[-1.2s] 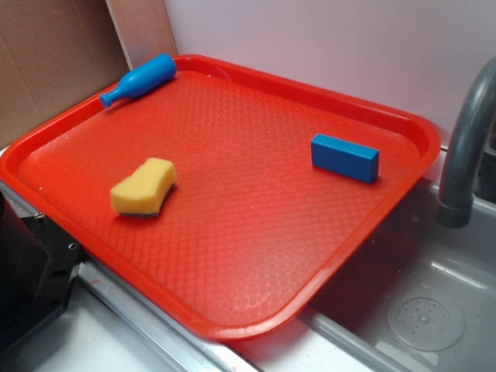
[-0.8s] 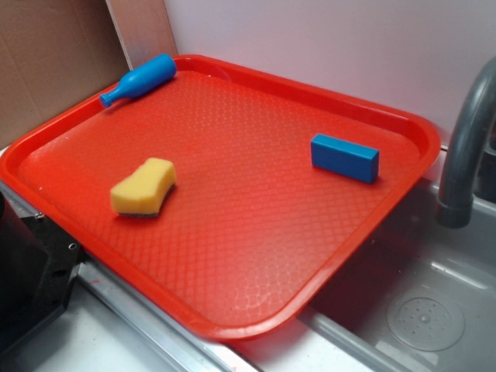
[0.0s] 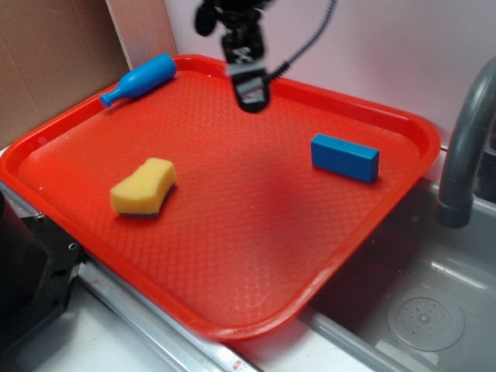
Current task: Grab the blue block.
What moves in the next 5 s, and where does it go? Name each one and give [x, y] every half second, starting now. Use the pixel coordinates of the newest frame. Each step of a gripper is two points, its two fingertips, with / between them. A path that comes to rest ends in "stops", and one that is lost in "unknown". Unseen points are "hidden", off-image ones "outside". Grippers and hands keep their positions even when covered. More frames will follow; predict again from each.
blue rectangular block: [345, 158] [345, 158] [345, 158] [345, 158] [345, 158] [345, 158] [345, 158] [345, 158] [344, 160] [337, 165] [324, 170]
robot's right gripper: [257, 59]/[261, 94] [303, 154]/[278, 202] [271, 167]/[257, 202] [249, 118]/[228, 168] [259, 139]/[236, 194] [259, 146]/[237, 202] [278, 139]/[263, 189] [365, 109]/[350, 154] [355, 139]/[326, 177] [333, 157]/[317, 181] [261, 126]/[258, 148]

